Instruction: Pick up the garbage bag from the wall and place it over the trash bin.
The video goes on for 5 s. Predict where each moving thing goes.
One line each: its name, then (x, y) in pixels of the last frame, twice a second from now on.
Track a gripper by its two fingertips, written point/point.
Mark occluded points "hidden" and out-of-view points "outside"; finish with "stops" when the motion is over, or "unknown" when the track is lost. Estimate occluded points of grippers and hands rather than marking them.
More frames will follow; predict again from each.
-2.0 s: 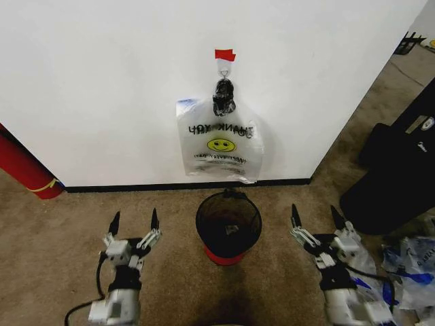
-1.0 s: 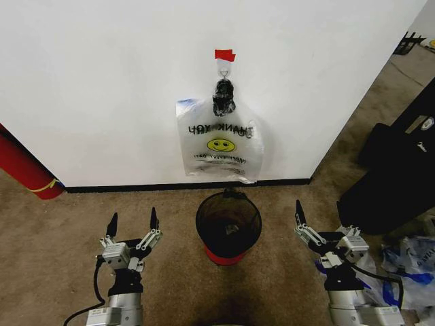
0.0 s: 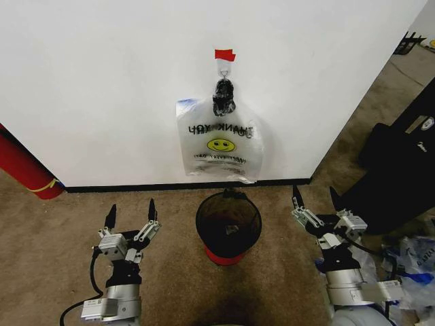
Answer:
clear plastic smiley bag with blue handles: (220, 138) (220, 138) (220, 138) (220, 138) (220, 138) (220, 138) (219, 137) (220, 138) (223, 140) (231, 143) (245, 155)
robot's left gripper: (116, 205)/(151, 200) (111, 204)/(147, 199) (112, 202)/(148, 197) (109, 206)/(147, 201) (103, 209)/(140, 203) (98, 204)/(135, 197) (97, 203)/(134, 196) (101, 206)/(138, 198) (103, 207)/(140, 200) (107, 207)/(143, 200) (110, 207)/(145, 201)
robot's right gripper: (328, 188)/(297, 187) (315, 178)/(286, 179) (309, 178)/(281, 179) (264, 141)/(244, 141) (237, 114)/(220, 109) (223, 108)/(215, 104) (223, 105)/(223, 105) (232, 118)/(232, 118) (233, 146)/(233, 146) (239, 176)/(239, 176) (256, 203)/(256, 203)

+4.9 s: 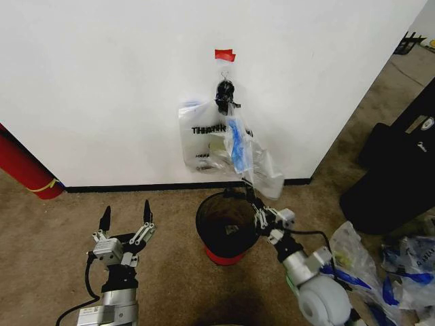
clear plastic smiley bag with blue handles: (243, 152) (249, 166) (247, 175) (246, 164) (246, 155) (246, 152) (246, 152) (247, 153) (251, 153) (256, 151) (260, 149)
robot's left gripper: (110, 207)/(145, 201) (110, 207)/(145, 202) (111, 208)/(146, 202) (119, 202)/(153, 197) (148, 175)/(179, 173) (205, 160)/(232, 162) (239, 164)/(265, 174) (248, 152)/(271, 162) (238, 155)/(256, 164) (241, 161)/(260, 169) (247, 160)/(256, 163)
robot's right gripper: (252, 198)/(252, 198) (260, 231)/(260, 231) (259, 251)/(259, 251) (272, 201)/(272, 201) (281, 180)/(281, 180) (276, 180)/(276, 180) (281, 182)/(281, 182) (285, 182)/(285, 182) (287, 178)/(287, 178) stops

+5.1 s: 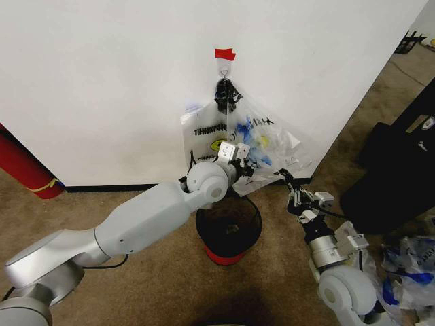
clear plastic smiley bag with blue handles: (260, 148) (251, 150) (237, 158) (228, 158) (221, 157) (222, 158) (223, 159) (222, 158) (223, 154) (221, 153) (221, 162)
robot's left gripper: (249, 160)/(256, 163) (247, 156)/(247, 156) (226, 154)/(226, 154) (215, 157)/(215, 157) (228, 162)/(228, 162) (226, 162)/(226, 162) (225, 163)/(225, 163) (223, 162)/(223, 162) (219, 161)/(219, 161) (207, 155)/(207, 155) (206, 158)/(207, 158)
robot's right gripper: (288, 176)/(288, 176) (288, 176)/(288, 176) (286, 178)/(286, 178) (276, 182)/(266, 192) (294, 150)/(272, 164) (269, 150)/(249, 167) (249, 151)/(232, 170) (231, 155)/(222, 165) (227, 159)/(227, 160) (245, 145)/(245, 145) (265, 147)/(265, 147)

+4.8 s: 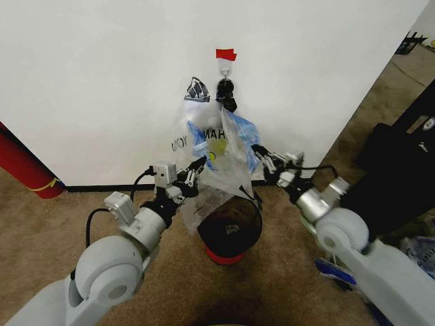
clear plastic smiley bag with blue handles: (216, 158) (228, 170) (227, 176) (225, 188) (222, 199) (226, 205) (233, 215) (234, 224) (233, 232) (232, 238) (231, 239)
robot's left gripper: (203, 158)/(203, 158) (209, 167)/(209, 167) (213, 169)/(213, 169) (211, 178)/(211, 178) (201, 192)/(201, 192) (207, 209)/(207, 209) (201, 220)/(202, 220) (199, 237)/(200, 237) (200, 254)/(200, 254) (197, 264)/(197, 264) (193, 256)/(193, 256)
robot's right gripper: (252, 144)/(252, 144) (264, 163)/(264, 163) (249, 172)/(249, 172) (243, 183)/(243, 183) (238, 197)/(238, 196) (260, 211)/(260, 211) (280, 221)/(279, 221) (272, 227)/(272, 227) (268, 229)/(268, 229) (266, 232)/(266, 232) (264, 219)/(264, 219)

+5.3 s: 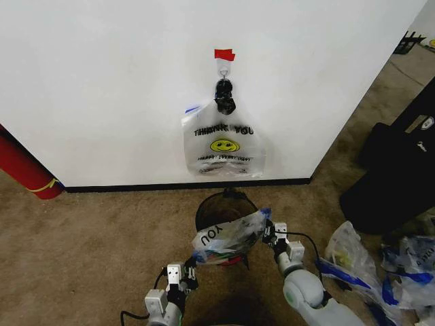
clear plastic smiley bag with blue handles: (231, 238) (231, 238) (231, 238) (231, 238) (231, 238) (231, 238) (233, 238) (241, 236) (240, 226) (236, 220) (234, 222)
black mesh trash bin with red base: (228, 227) (228, 227) (228, 227) (228, 227) (228, 227) (228, 227) (229, 227) (235, 225) (229, 219) (221, 218) (218, 220)
robot's left gripper: (194, 258)/(196, 258) (186, 262)/(203, 262) (172, 235)/(200, 234) (185, 203)/(210, 209) (203, 183)/(222, 191) (211, 192)/(227, 202) (217, 194)/(224, 199) (219, 198)/(220, 198) (200, 197)/(200, 197) (193, 201)/(194, 201) (192, 205)/(193, 205)
robot's right gripper: (265, 219)/(265, 219) (279, 226)/(271, 227) (309, 218)/(285, 220) (333, 223)/(301, 224) (350, 225)/(313, 225) (359, 221)/(321, 220) (356, 217)/(319, 217) (353, 217)/(317, 216) (347, 216)/(312, 214) (342, 213)/(308, 211) (338, 212)/(304, 210)

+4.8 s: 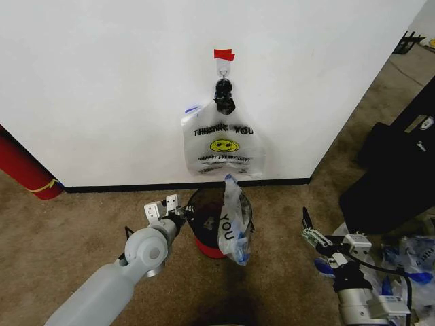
clear plastic smiley bag with blue handles: (235, 221) (233, 224) (230, 228) (230, 228) (230, 228) (230, 228) (230, 228) (231, 228) (235, 230) (236, 219) (237, 213)
black mesh trash bin with red base: (219, 219) (217, 222) (216, 225) (216, 225) (216, 225) (216, 225) (216, 225) (217, 225) (219, 224) (219, 215) (220, 210)
robot's left gripper: (193, 204)/(193, 204) (190, 209)/(194, 208) (171, 192)/(189, 191) (174, 189)/(200, 191) (175, 190)/(201, 191) (174, 191)/(199, 192) (174, 192)/(200, 193) (175, 191)/(200, 192) (176, 192)/(201, 193) (185, 189)/(211, 192) (221, 188)/(249, 199)
robot's right gripper: (341, 212)/(307, 210) (335, 212)/(302, 210) (321, 212)/(290, 210) (291, 215)/(265, 217) (280, 216)/(255, 218) (268, 217)/(245, 219) (261, 221)/(240, 222) (251, 218)/(238, 218) (245, 219)/(245, 219) (245, 206)/(245, 206) (244, 198)/(244, 198)

